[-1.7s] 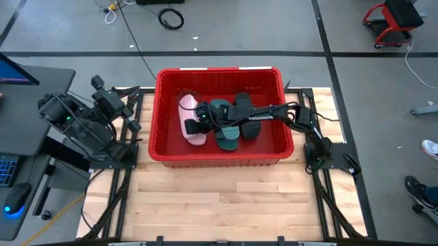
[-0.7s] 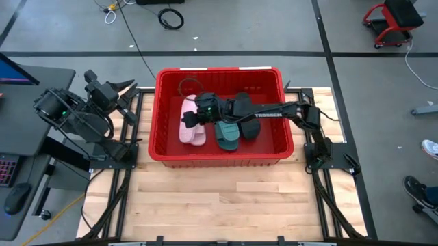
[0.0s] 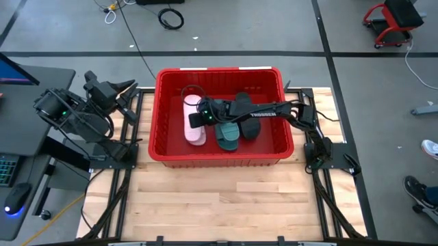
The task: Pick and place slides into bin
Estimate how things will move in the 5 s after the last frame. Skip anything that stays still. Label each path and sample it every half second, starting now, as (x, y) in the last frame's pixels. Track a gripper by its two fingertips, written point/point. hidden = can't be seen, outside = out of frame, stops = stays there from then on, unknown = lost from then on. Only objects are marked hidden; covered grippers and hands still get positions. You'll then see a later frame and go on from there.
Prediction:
black slide: (247, 116) (247, 116) (247, 116) (247, 116) (247, 116) (247, 116) (247, 116) (250, 116) (254, 115) stops
robot's right gripper: (196, 120)/(199, 119) (199, 118)/(201, 117) (228, 115)/(230, 114) (221, 131)/(222, 131) (221, 128)/(222, 128) (233, 120)/(233, 120) (237, 125)/(237, 125) (231, 120)/(231, 120) (236, 119)/(236, 119) (242, 117)/(243, 116) (236, 110)/(236, 110)

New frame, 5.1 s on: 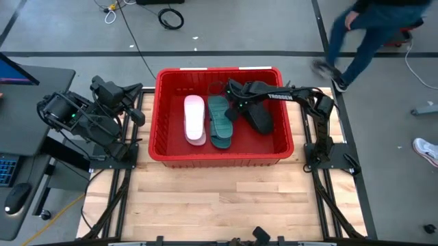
robot's left gripper: (141, 85)/(142, 86) (141, 85)/(142, 85) (140, 80)/(140, 80) (147, 84)/(148, 85) (151, 87)/(152, 88) (149, 85)/(150, 85) (151, 86)/(153, 87) (152, 87)/(153, 88) (150, 90)/(150, 90) (168, 124)/(168, 124) (207, 167)/(207, 167)
robot's right gripper: (236, 109)/(236, 109) (246, 103)/(246, 102) (252, 89)/(252, 89) (254, 103)/(254, 103) (249, 105)/(249, 105) (236, 108)/(237, 108) (235, 111)/(235, 111) (242, 104)/(242, 104) (236, 92)/(236, 92) (233, 108)/(233, 108) (238, 133)/(238, 133)

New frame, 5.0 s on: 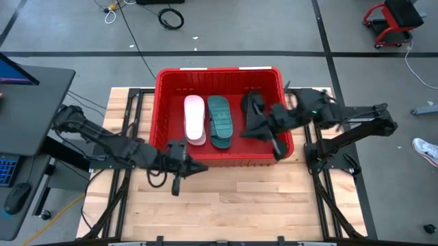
robot's left gripper: (207, 167)/(207, 167) (195, 127)/(194, 128) (179, 115)/(179, 117) (145, 125)/(144, 127) (138, 127)/(137, 129) (137, 125)/(137, 127) (147, 132)/(146, 134) (154, 138)/(153, 139) (157, 141)/(156, 142) (157, 141)/(156, 142) (152, 136)/(152, 138)
robot's right gripper: (238, 133)/(238, 133) (279, 132)/(279, 132) (290, 135)/(290, 134) (292, 137)/(291, 136) (304, 136)/(304, 135) (323, 129)/(323, 129) (306, 130)/(306, 129) (287, 132)/(287, 131) stops

